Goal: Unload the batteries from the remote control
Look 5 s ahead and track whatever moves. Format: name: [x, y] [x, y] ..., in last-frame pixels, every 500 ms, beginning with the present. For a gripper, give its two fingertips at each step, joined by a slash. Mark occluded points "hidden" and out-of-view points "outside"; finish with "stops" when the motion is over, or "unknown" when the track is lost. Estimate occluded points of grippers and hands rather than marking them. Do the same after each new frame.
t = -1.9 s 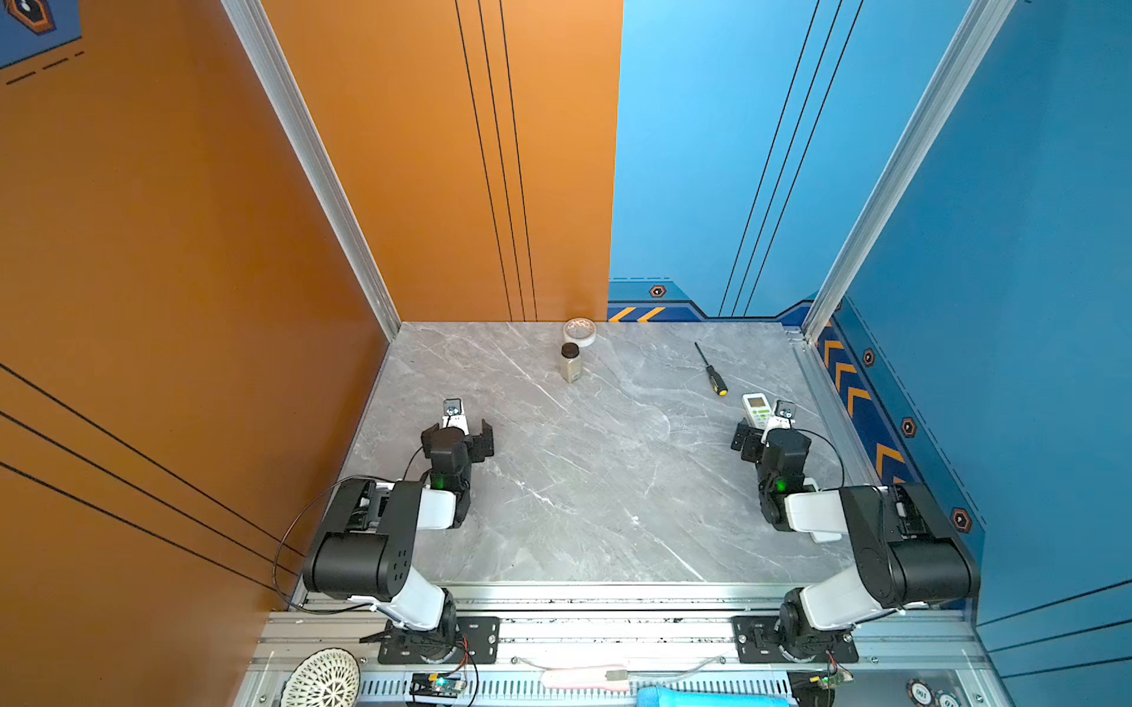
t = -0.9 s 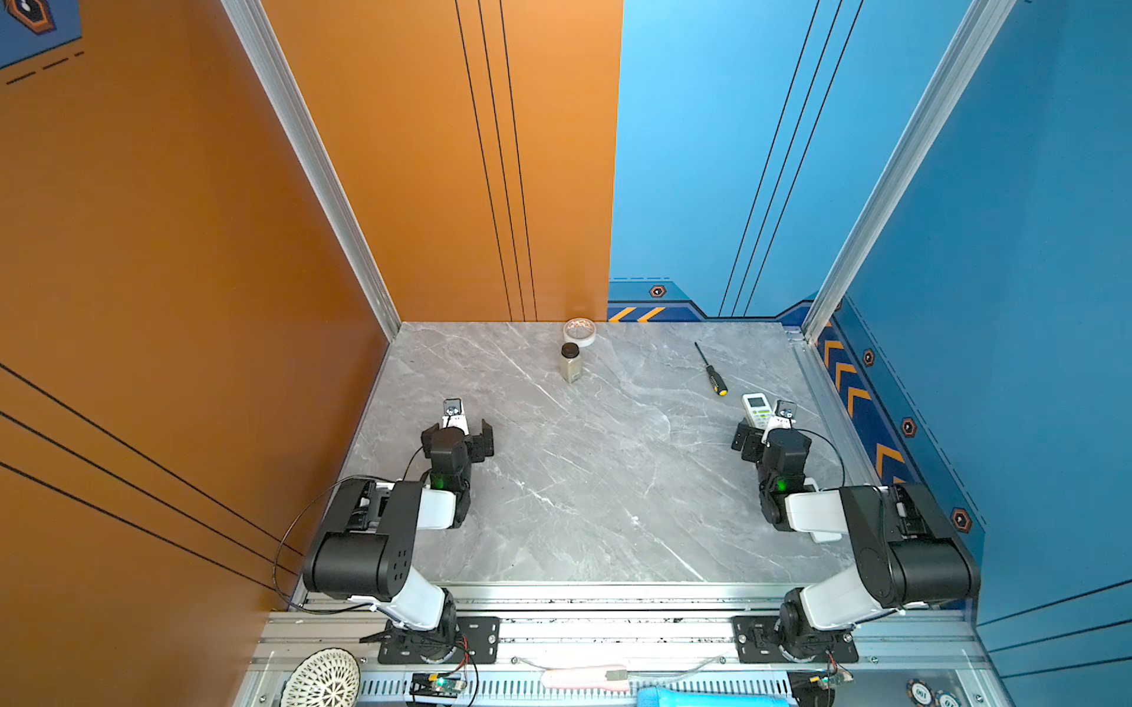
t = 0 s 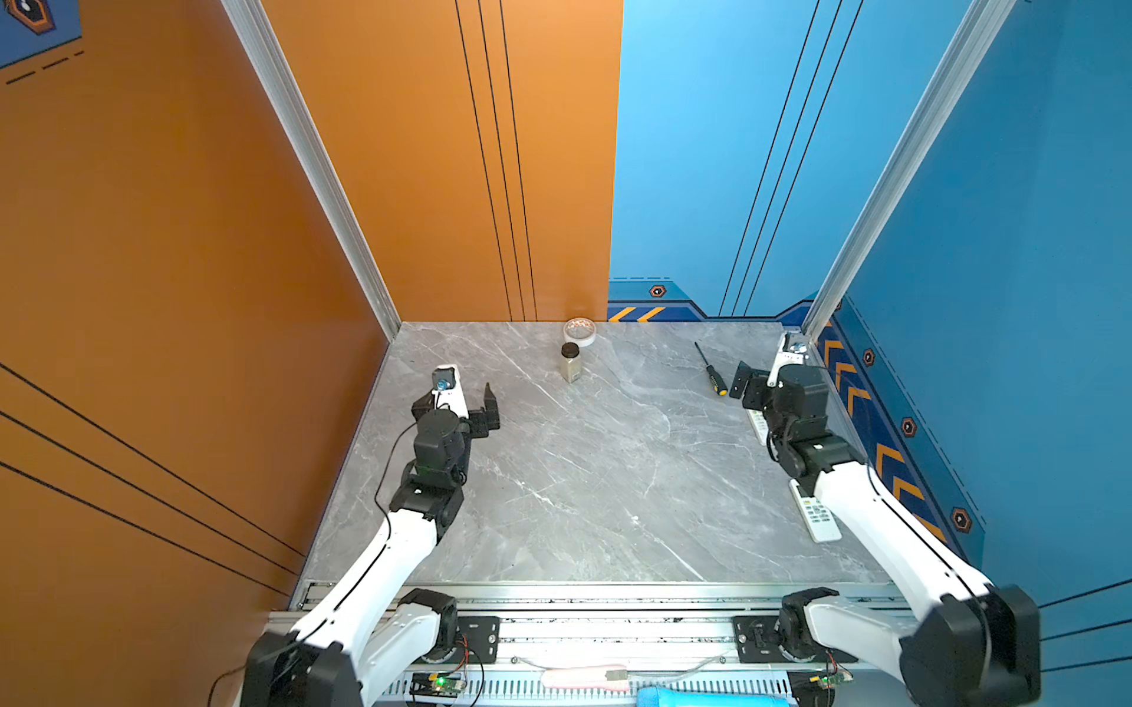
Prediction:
white remote control: [762, 419] [762, 419] [762, 419] [762, 419] [762, 419] [762, 419] [761, 419] [695, 385] [650, 395] [620, 400] [614, 394]
robot's left gripper: [438, 388]/[487, 385] [461, 428]/[510, 415] [520, 439]/[568, 436] [570, 424]/[613, 416] [589, 418]/[628, 406] [584, 417]/[622, 402] [589, 406]/[626, 390] [604, 383]/[633, 359] [604, 404]/[622, 383] [609, 393]/[614, 387] [602, 379]/[605, 376]
robot's right gripper: [741, 364]/[792, 372] [734, 415]/[784, 423] [738, 445]/[792, 457] [767, 462]/[817, 484] [753, 428]/[795, 437] [751, 430]/[784, 435] [749, 431]/[773, 432] [694, 412]/[717, 404] [636, 421]/[657, 409] [619, 434]/[639, 422] [610, 431]/[640, 416]

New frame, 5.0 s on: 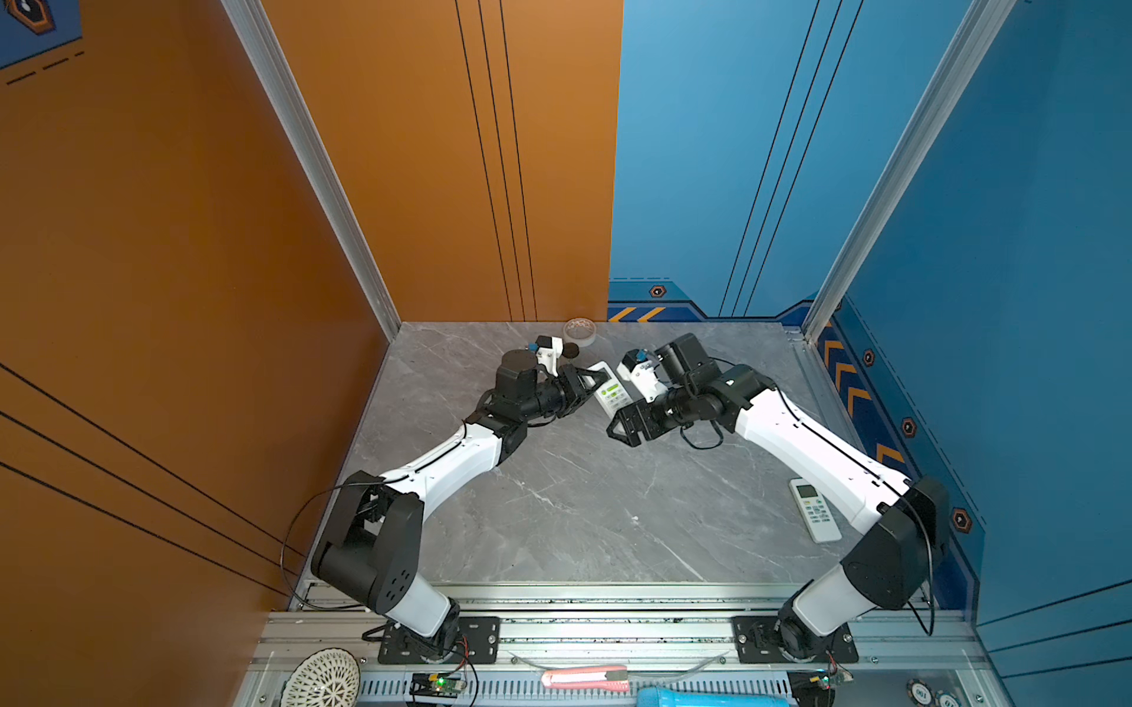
white remote control: [614, 394] [605, 384] [612, 359] [621, 357] [607, 361] [635, 369] [601, 445] [594, 467] [584, 470] [573, 461] [563, 449]
robot's left gripper: [602, 379]/[605, 376] [595, 363]/[597, 362] [606, 338]/[607, 339] [617, 335]/[617, 337] [606, 333]/[610, 341] [513, 329]/[534, 322] [479, 436]/[512, 412] [486, 455]/[520, 429] [528, 468]/[546, 432] [549, 476]/[562, 439] [563, 443]/[564, 437]
robot's right gripper: [610, 431]/[640, 416] [642, 380]/[660, 380] [626, 386]/[636, 383] [623, 385]/[627, 383] [609, 391]/[611, 390] [641, 403]/[647, 400] [631, 457]/[633, 451] [620, 475]/[620, 469] [612, 472]/[612, 467] [604, 462]/[605, 458] [599, 458]/[601, 453]

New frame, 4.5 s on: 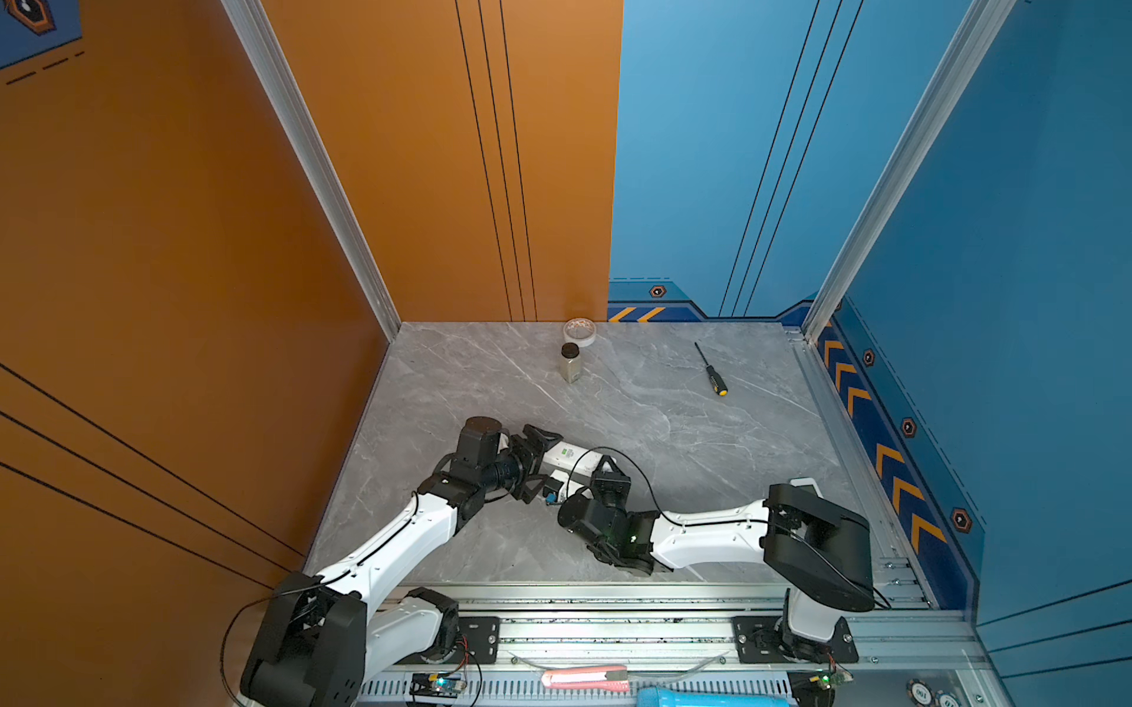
white remote control: [573, 461] [563, 449] [554, 436] [550, 427] [551, 422] [554, 419] [554, 419] [561, 422] [561, 422] [561, 423] [559, 433]
white battery cover: [592, 467] [582, 454] [572, 442] [568, 434] [569, 431] [571, 426] [573, 426] [578, 431] [582, 431] [586, 433] [593, 438]
robot's left gripper: [549, 476]/[562, 439] [563, 443]/[564, 437] [537, 428]/[538, 422] [534, 410]/[537, 407] [536, 408]/[538, 404] [539, 407]/[541, 403] [539, 407]/[541, 403] [548, 409]/[550, 405] [547, 407]/[549, 403] [546, 410]/[548, 406] [547, 417]/[550, 414]
robot's right gripper: [604, 462]/[605, 458] [599, 458]/[601, 453] [580, 462]/[614, 428] [585, 412]/[604, 423] [568, 428]/[577, 439] [568, 432]/[574, 441] [573, 435]/[578, 441] [575, 429]/[583, 440] [579, 428]/[587, 439] [584, 434]/[592, 444] [587, 435]/[591, 440]

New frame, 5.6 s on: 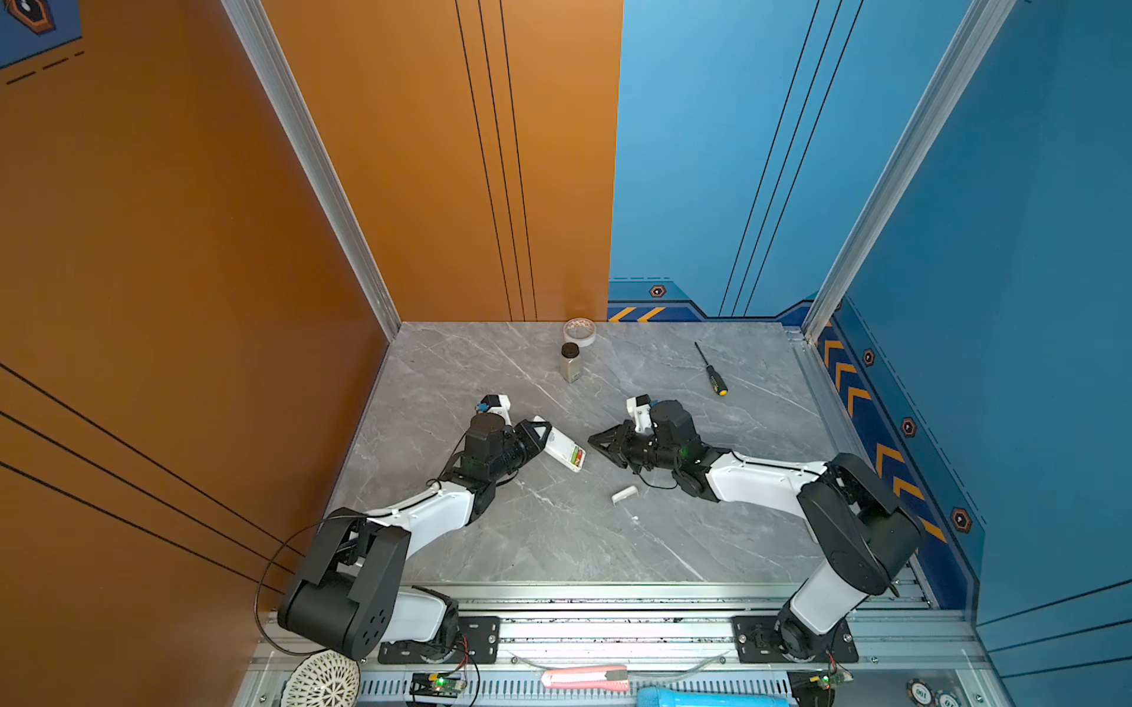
white remote control: [557, 444] [570, 454] [577, 472] [575, 490] stops
black and yellow screwdriver: [711, 371] [711, 371] [711, 371] [711, 371] [711, 371] [711, 370] [688, 358] [642, 375] [619, 401] [629, 400] [645, 383]
robot's left gripper: [547, 429]/[550, 426] [558, 440]/[562, 437] [564, 460]/[568, 456] [551, 485]/[571, 460] [504, 491]/[533, 456] [490, 463]/[526, 431] [540, 413]/[562, 375] [585, 382]/[591, 345] [600, 392]/[601, 375] [598, 397]/[598, 396] [614, 367]/[614, 366]
robot's right gripper: [590, 440]/[592, 443] [658, 419]/[680, 435] [688, 424]/[714, 441] [721, 397]/[750, 409] [705, 387]/[732, 388] [711, 387]/[722, 386] [713, 401]/[721, 397] [676, 402]/[683, 392] [654, 421]/[658, 410] [655, 425]/[680, 388] [672, 357]/[696, 351]

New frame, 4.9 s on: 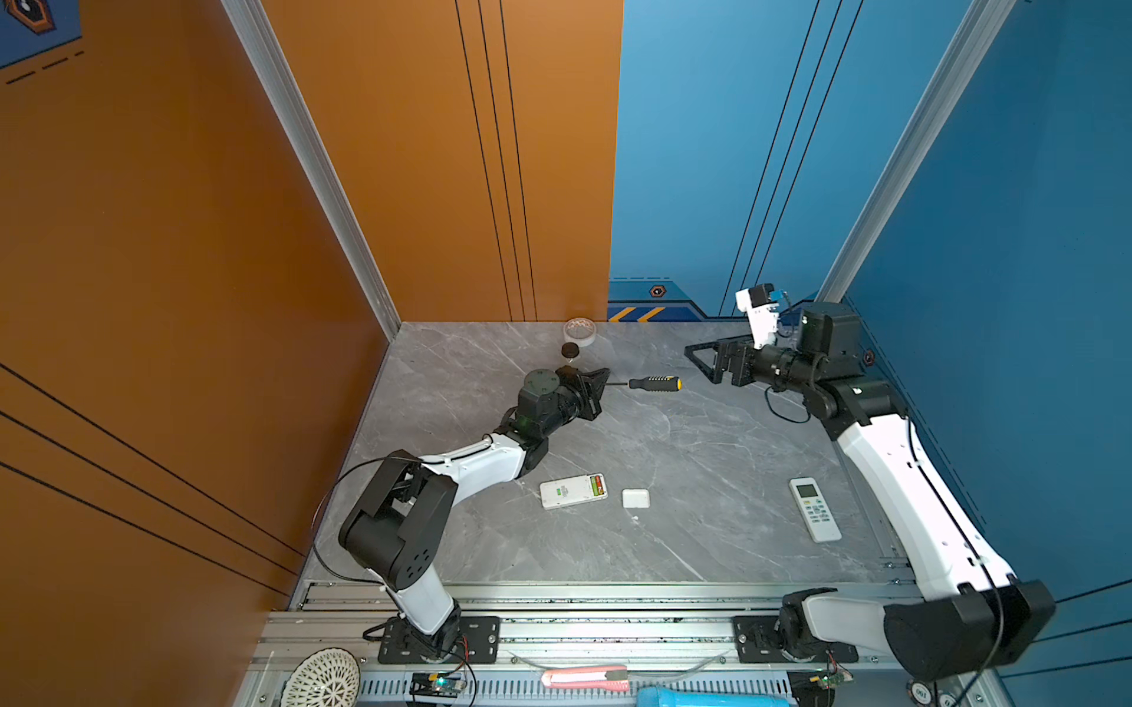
black and yellow screwdriver: [644, 384] [651, 381] [654, 379] [656, 381] [654, 387] [666, 415] [674, 452] [655, 478] [641, 492] [634, 490] hidden
robot's left gripper: [609, 371]/[609, 369] [620, 367]/[620, 366] [620, 364]/[619, 363] [623, 366]/[623, 365] [624, 368]/[623, 367] [530, 365]/[545, 329] [540, 472]/[571, 496] [529, 486]/[549, 517] [535, 486]/[551, 514] [545, 488]/[555, 511] [548, 486]/[557, 509]
robot's right gripper: [685, 350]/[715, 344] [655, 378]/[674, 369] [649, 390]/[666, 382] [646, 384]/[660, 378] [649, 384]/[654, 382] [697, 403]/[707, 402] [649, 474]/[660, 470] [639, 491]/[649, 487] [629, 497]/[639, 493] [623, 502]/[634, 498] [615, 490]/[626, 484]

